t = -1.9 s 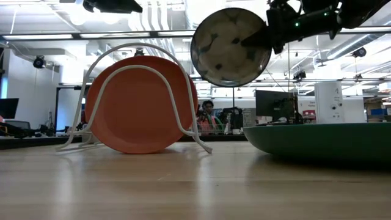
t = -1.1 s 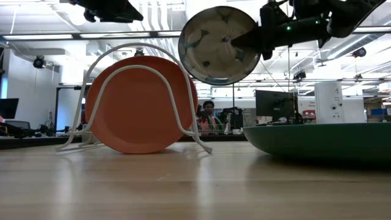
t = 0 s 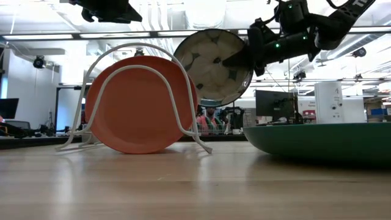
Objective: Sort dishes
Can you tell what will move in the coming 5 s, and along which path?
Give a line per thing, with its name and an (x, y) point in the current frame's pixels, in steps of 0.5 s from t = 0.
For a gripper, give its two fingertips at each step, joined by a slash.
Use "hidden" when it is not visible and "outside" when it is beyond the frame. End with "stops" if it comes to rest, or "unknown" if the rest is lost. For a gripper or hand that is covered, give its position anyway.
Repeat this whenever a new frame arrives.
beige patterned plate: (213, 68) (210, 71) (208, 74) (208, 74) (207, 74) (207, 74) (207, 74) (207, 75) (207, 75) (207, 75) (204, 81)
robot's left gripper: (131, 22)/(142, 20) (131, 22)/(142, 21) (135, 29)/(146, 30) (130, 43)/(140, 45) (130, 53)/(139, 54) (126, 66)/(132, 67) (117, 84)/(121, 86) (115, 97)/(119, 99) (118, 97)/(121, 99) (123, 94)/(124, 94) (128, 88)/(129, 88)
robot's right gripper: (224, 62)/(224, 63) (219, 67)/(220, 68) stops

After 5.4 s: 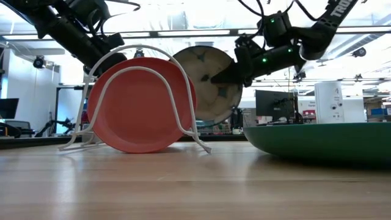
beige patterned plate: (202, 86) (192, 90) (187, 86) (184, 84) (181, 82) (178, 81) (177, 80) (176, 83) (174, 88) (173, 92) (173, 93)
robot's right gripper: (213, 80)/(214, 80) (202, 83)/(203, 84) (197, 79)/(198, 79) (191, 77)/(192, 77) (189, 74)/(190, 75) (189, 74)/(190, 75) (188, 73)/(189, 74) (184, 79)/(185, 80) (182, 84)/(183, 85) (182, 86)/(183, 86) (183, 88)/(184, 88)

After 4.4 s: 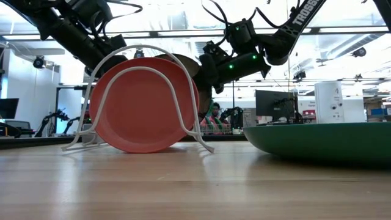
beige patterned plate: (173, 92) (173, 93) (173, 94) (173, 96) (172, 97) (171, 100) (169, 105) (168, 108) stops
robot's right gripper: (182, 86)/(183, 86) (183, 87)/(184, 88) (183, 88)/(184, 89) (182, 88)/(183, 88) (182, 92)/(182, 93) (181, 92)/(183, 93) (182, 91)/(183, 92) (185, 90)/(188, 92) (190, 88)/(194, 92) (198, 83)/(204, 88) (213, 96)/(217, 97)

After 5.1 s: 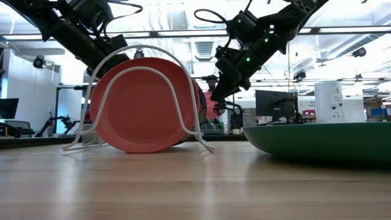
robot's left gripper: (130, 89)/(134, 90) (130, 89)/(133, 90) (126, 90)/(129, 91) (115, 96)/(118, 97) (112, 101)/(114, 101) (113, 100)/(115, 101) (114, 100)/(116, 100) (114, 100)/(116, 100) (113, 100)/(115, 101) (96, 97)/(98, 98) (116, 68)/(118, 67)
robot's right gripper: (212, 98)/(215, 99) (206, 97)/(206, 97) (205, 95)/(205, 95) (207, 97)/(208, 97) (201, 98)/(201, 98) (197, 92)/(197, 92) (202, 96)/(202, 96) (195, 89)/(195, 89) (211, 93)/(211, 93) (240, 96)/(240, 96) (268, 94)/(268, 94)

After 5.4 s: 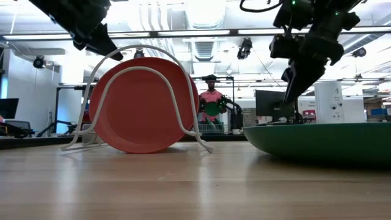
green plate: (345, 143) (345, 143) (345, 143) (345, 143) (345, 143) (345, 143) (345, 143) (342, 109) (343, 143) (327, 100) (275, 57)
robot's right gripper: (287, 101)/(285, 103) (303, 113)/(298, 116) (314, 128)/(311, 130) (311, 128)/(309, 130) (310, 128)/(309, 130) (315, 123)/(313, 125) (320, 136)/(317, 138) (325, 147)/(321, 148) (320, 140)/(319, 140) (301, 98)/(301, 98) (276, 54)/(276, 54)

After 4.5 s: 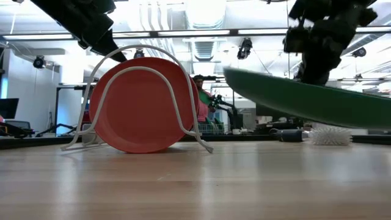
green plate: (327, 100) (275, 57) (233, 26) (221, 21) (218, 20) (216, 20) (217, 33) (220, 35) (218, 44) (213, 58) (208, 68)
robot's right gripper: (301, 98)/(301, 98) (276, 54)/(276, 54) (257, 32)/(257, 32) (249, 24)/(249, 24) (248, 23)/(248, 23) (251, 21)/(251, 21) (254, 26)/(254, 26) (255, 25)/(255, 25) (253, 34)/(253, 34) (248, 42)/(248, 42) (240, 53)/(240, 53)

